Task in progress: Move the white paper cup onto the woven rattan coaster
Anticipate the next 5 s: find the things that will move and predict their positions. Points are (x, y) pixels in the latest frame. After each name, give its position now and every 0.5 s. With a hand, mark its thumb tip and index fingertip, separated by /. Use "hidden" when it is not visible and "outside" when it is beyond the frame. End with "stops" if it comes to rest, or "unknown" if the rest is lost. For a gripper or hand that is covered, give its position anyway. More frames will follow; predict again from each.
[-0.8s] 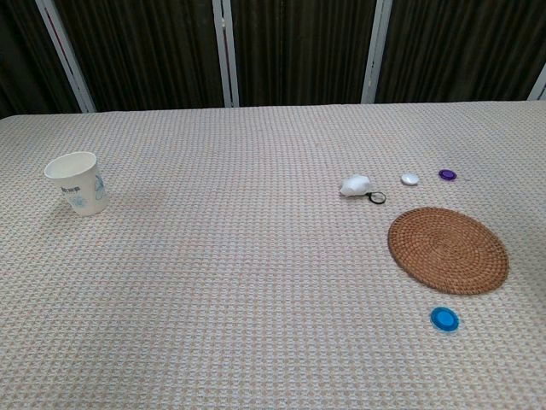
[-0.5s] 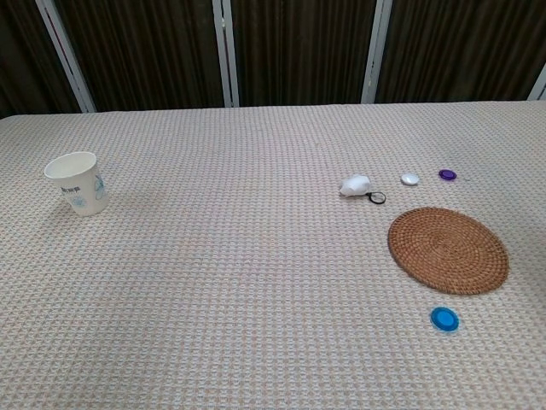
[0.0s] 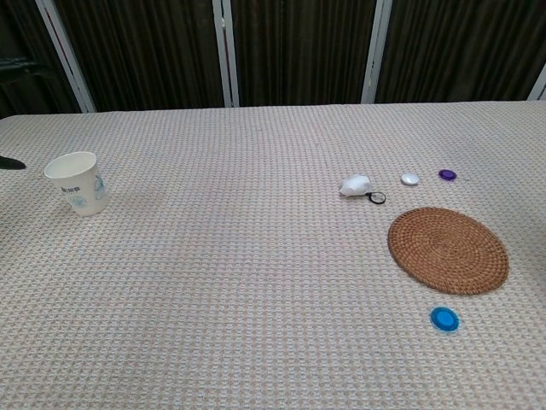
white paper cup: (78, 183) (78, 183) (89, 175) (143, 173) (232, 195) (258, 225) (258, 225) (258, 225) (258, 225) (258, 226) (254, 214)
left robot hand: (25, 166)/(53, 73) (65, 190)/(102, 121) (79, 184)/(103, 135) (135, 182)/(154, 144) (218, 207)/(250, 161) (218, 214)/(264, 142) outside outside outside outside outside
right robot hand: outside outside outside outside outside outside outside (410, 249)/(334, 157) (334, 243)/(261, 158) (285, 243)/(234, 185) (265, 223)/(238, 181)

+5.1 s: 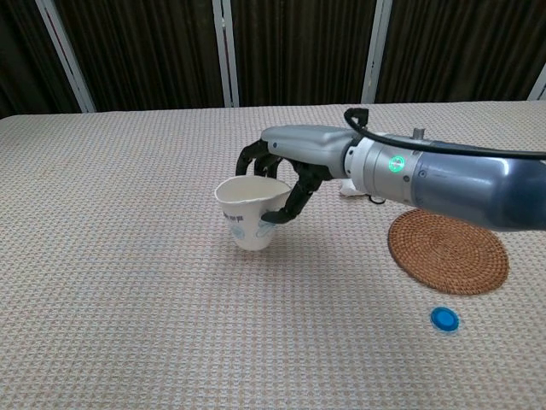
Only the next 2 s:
white paper cup: (253, 211) (378, 177) (463, 210) (467, 217) (463, 222)
right robot hand: (262, 218)/(239, 179) (389, 184)/(363, 143) (475, 218)/(446, 177) (487, 224)/(450, 169) (508, 217)/(461, 112)

